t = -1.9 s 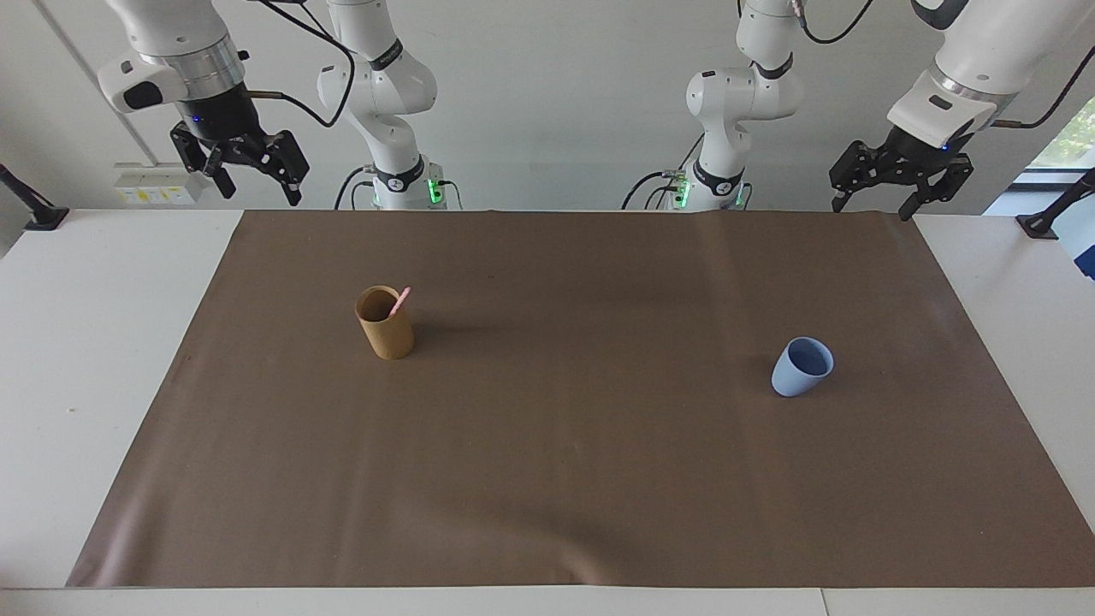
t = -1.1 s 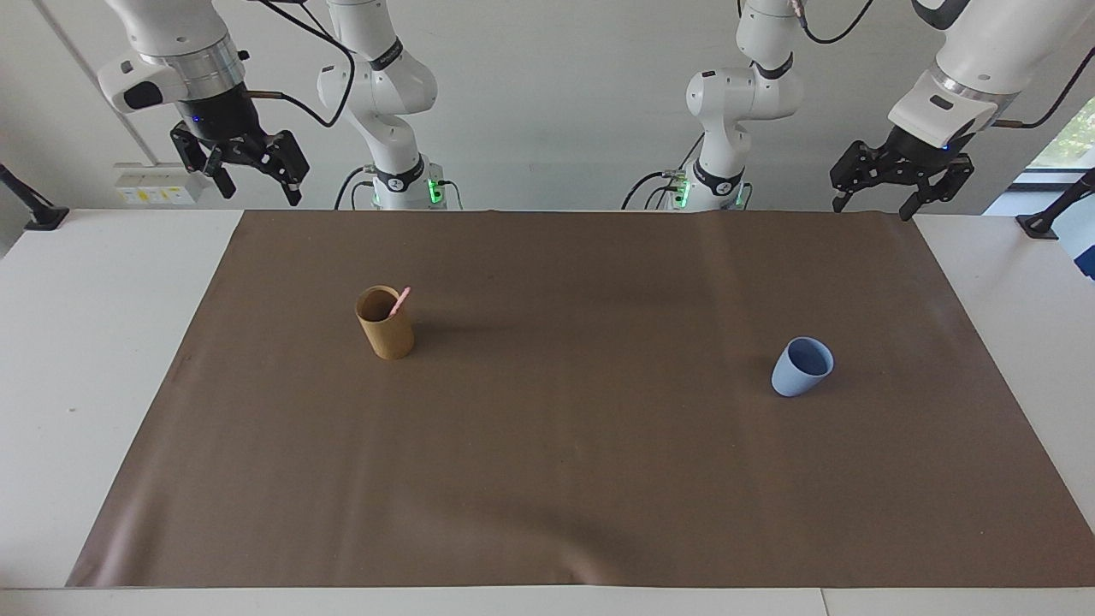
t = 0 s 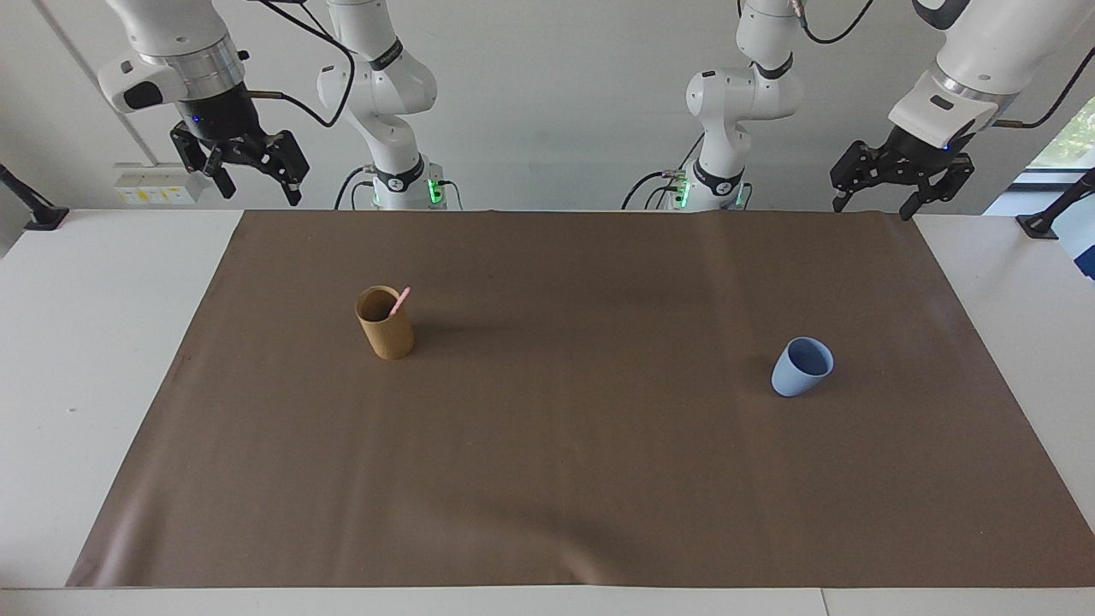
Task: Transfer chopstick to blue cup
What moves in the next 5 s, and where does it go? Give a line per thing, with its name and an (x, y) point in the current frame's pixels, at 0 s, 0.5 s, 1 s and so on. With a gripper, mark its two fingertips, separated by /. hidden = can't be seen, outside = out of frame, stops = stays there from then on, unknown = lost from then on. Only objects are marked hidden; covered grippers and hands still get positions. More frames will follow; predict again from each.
blue cup: (801, 366) (801, 366) (801, 366) (801, 366) (801, 366) (768, 362) (648, 334) (584, 313) (556, 300) stops
robot's left gripper: (842, 208)/(904, 215) (849, 218)/(913, 224) (839, 298)/(896, 302) (817, 349)/(869, 353) (810, 371)/(836, 372) (800, 369)/(803, 369) (666, 342)/(668, 342) (594, 314)/(597, 314) (563, 300)/(572, 302) (553, 294)/(598, 300) (670, 262)/(722, 271)
robot's right gripper: (233, 194)/(294, 201) (233, 194)/(294, 201) (233, 194)/(294, 201) (233, 194)/(294, 201) (253, 210)/(318, 208) (279, 242)/(340, 224) (324, 285)/(369, 250) (356, 310)/(394, 273) (374, 322)/(410, 287) (391, 320)/(411, 301) (401, 314)/(406, 309)

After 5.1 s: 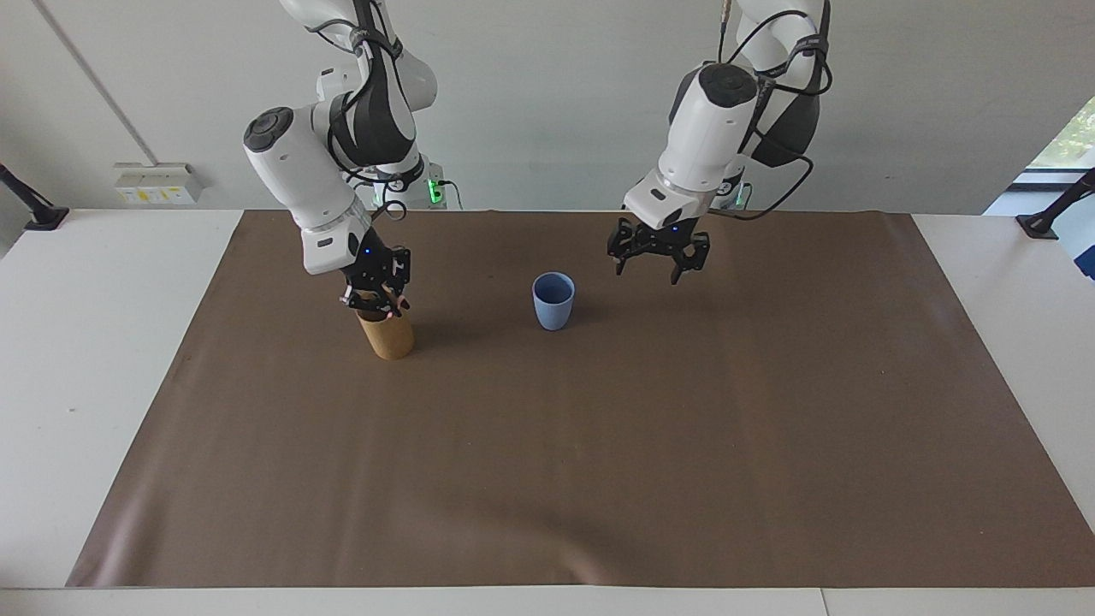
pink chopstick: (395, 310) (392, 306) (389, 279) (431, 228) (530, 231) (557, 267) (560, 286) (572, 292) stops
robot's left gripper: (691, 261)/(744, 270) (806, 225)/(867, 234) (831, 208)/(894, 216) stops
robot's right gripper: (401, 314)/(405, 309) (398, 308)/(401, 304) (394, 279)/(398, 275) (433, 228)/(438, 225) (546, 237)/(551, 234) (574, 273)/(578, 270) (564, 295)/(576, 288) (537, 295)/(584, 270) (428, 250)/(489, 235) (328, 184)/(392, 186) (252, 166)/(308, 177)

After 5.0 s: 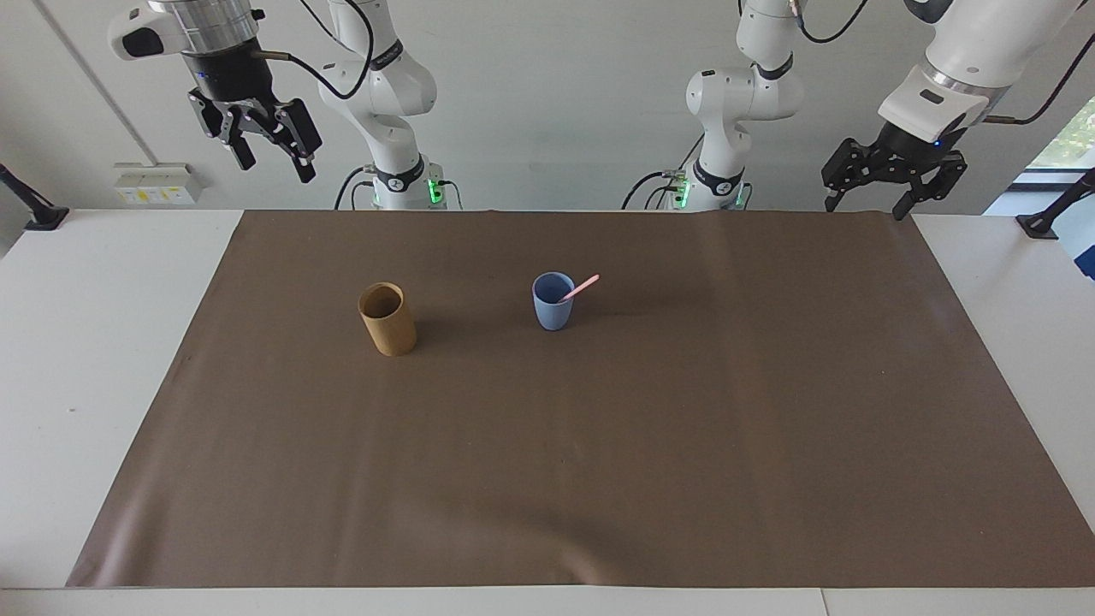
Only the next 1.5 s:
robot's right gripper: (252, 166)/(308, 178) (246, 195)/(302, 206) (226, 196)/(286, 203) (231, 190)/(292, 196)

